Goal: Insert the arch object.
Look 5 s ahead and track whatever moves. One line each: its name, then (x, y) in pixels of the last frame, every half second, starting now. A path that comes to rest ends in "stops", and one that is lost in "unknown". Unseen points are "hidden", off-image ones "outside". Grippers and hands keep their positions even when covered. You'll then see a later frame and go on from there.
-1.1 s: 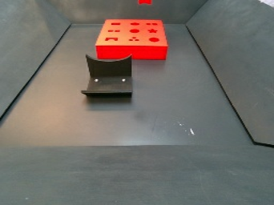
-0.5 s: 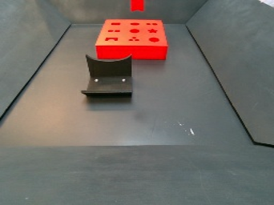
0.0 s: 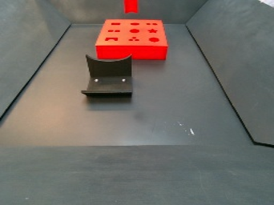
red arch peg: (131, 6) (123, 9) (114, 12) (105, 16) (98, 18) (99, 16) (101, 16) (105, 18) (108, 21) (110, 21) (110, 21)

